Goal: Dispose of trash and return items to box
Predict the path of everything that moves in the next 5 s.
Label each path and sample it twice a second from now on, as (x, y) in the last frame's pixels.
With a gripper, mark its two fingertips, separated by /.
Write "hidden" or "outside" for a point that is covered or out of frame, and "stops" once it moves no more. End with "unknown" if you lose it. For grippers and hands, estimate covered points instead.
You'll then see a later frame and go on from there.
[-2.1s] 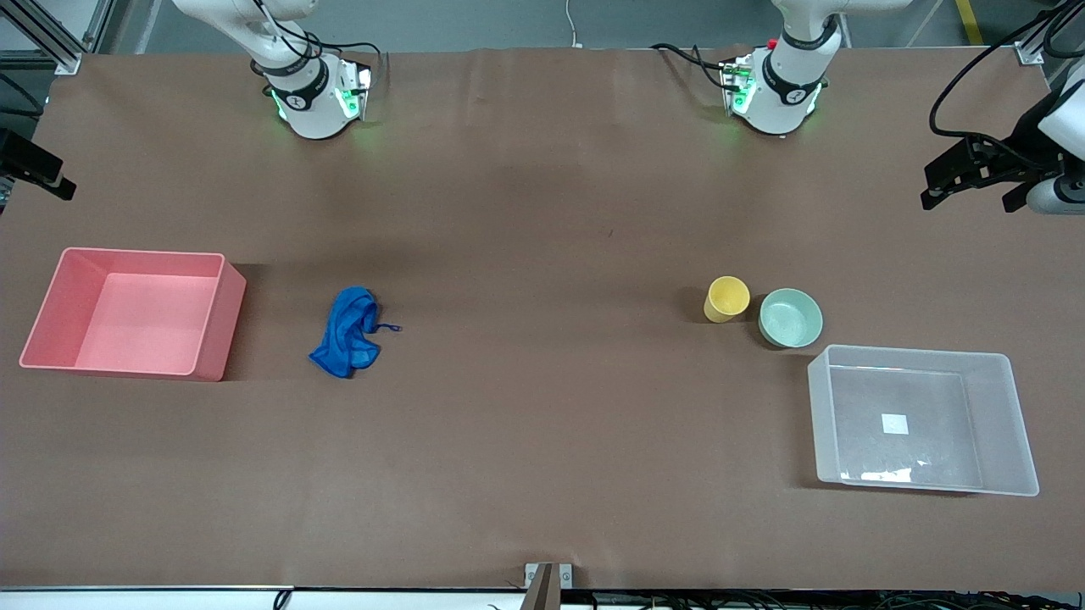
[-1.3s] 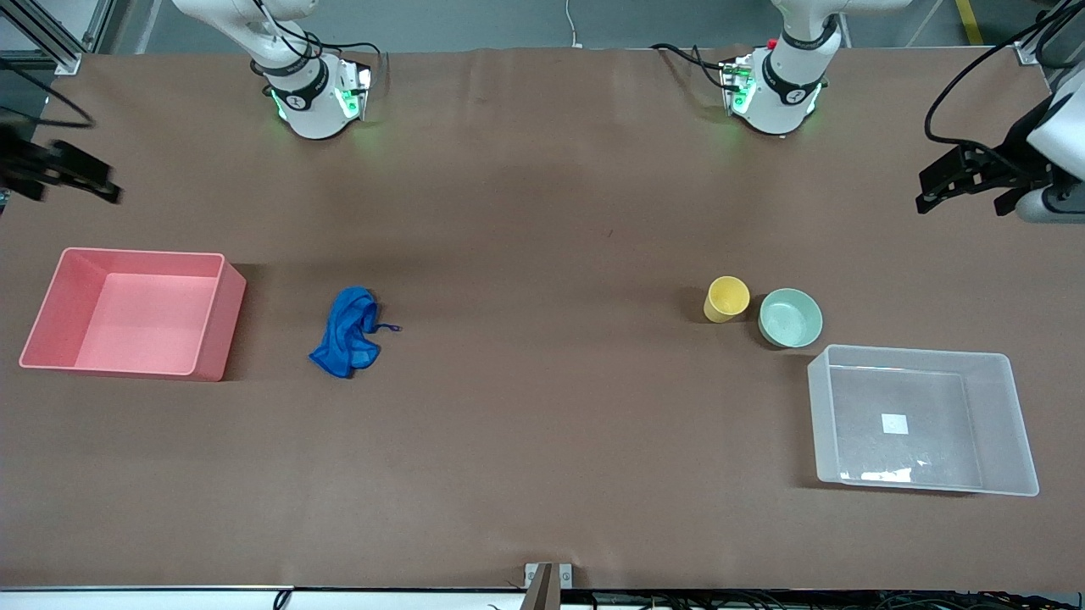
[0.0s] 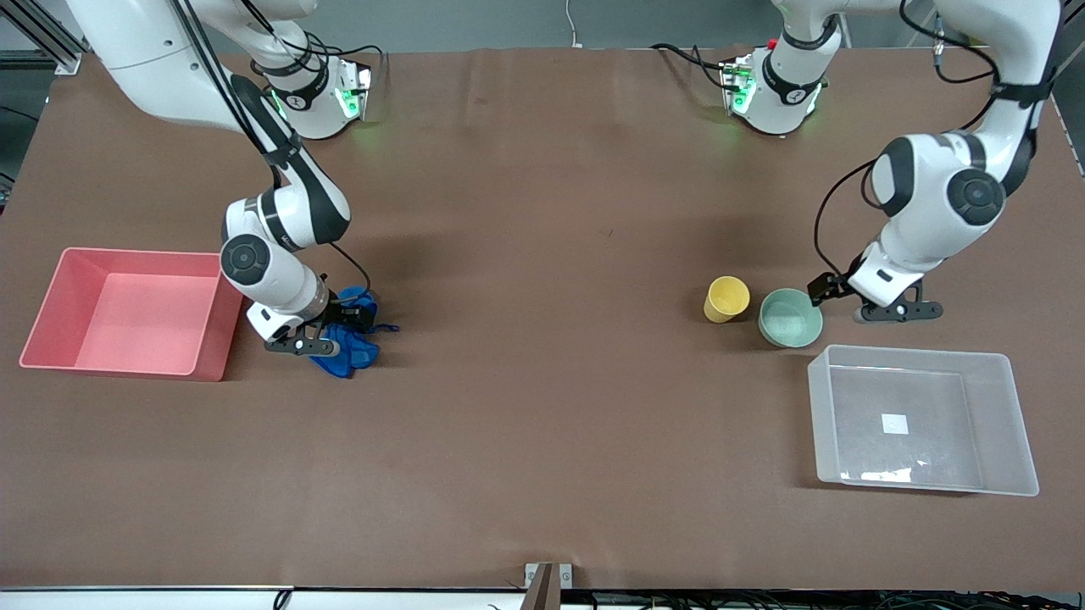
blue cloth: (349, 334) (349, 334) (344, 327) (167, 299) (127, 297) (153, 305) (169, 309) (180, 312) stops
green bowl: (790, 317) (790, 317) (793, 319) (815, 304) (874, 340) (889, 382) (874, 393) (865, 400) stops
robot's left gripper: (815, 303)/(861, 301) (801, 322)/(840, 320) (814, 324)/(820, 324) (841, 308)/(843, 307) (913, 337)/(915, 337) (925, 405)/(927, 405) (894, 403)/(898, 403) (889, 406)/(917, 408) (917, 372)/(973, 378) (788, 300)/(839, 306) (741, 295)/(785, 304)
robot's right gripper: (325, 325)/(366, 326) (342, 325)/(361, 326) (332, 317)/(341, 319) (161, 288)/(173, 289) (97, 288)/(109, 288) (157, 301)/(169, 301) (99, 312)/(146, 312) (31, 256)/(94, 264) outside/(51, 201) outside/(64, 212) outside/(62, 211)

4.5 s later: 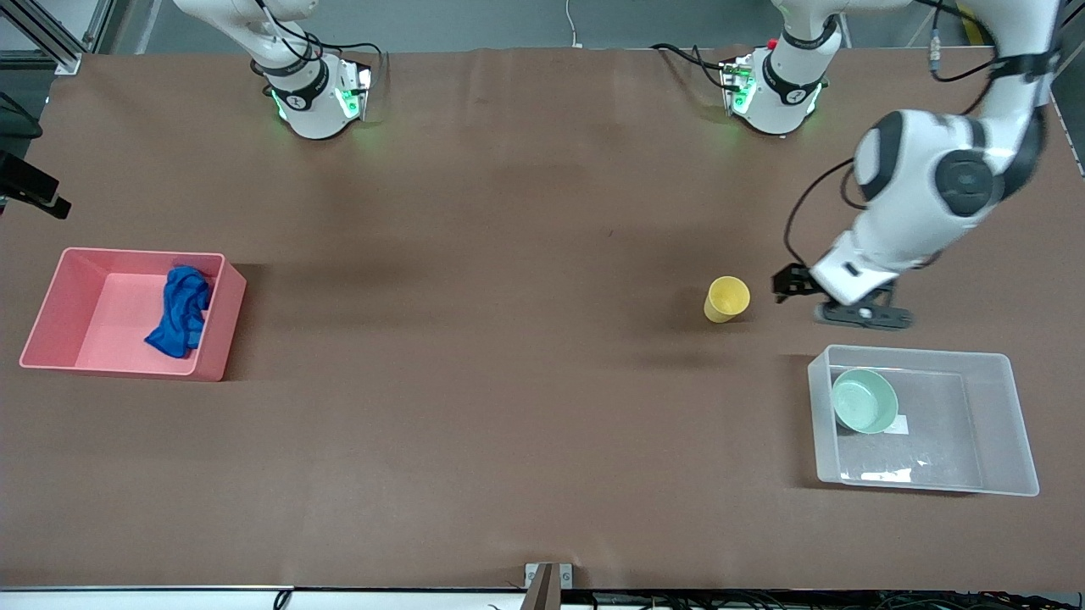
yellow cup: (726, 298) (726, 298) (724, 298) (735, 299) (801, 325) (875, 377) (875, 401) stops
robot's left gripper: (779, 299)/(830, 304) (740, 295)/(783, 304) (728, 305)/(755, 311) (738, 300)/(740, 300) (830, 331)/(832, 331) (900, 390)/(902, 390) (888, 405)/(892, 405) (886, 408)/(919, 413) (903, 341)/(963, 349) (887, 268)/(951, 276) (949, 211)/(1028, 220)

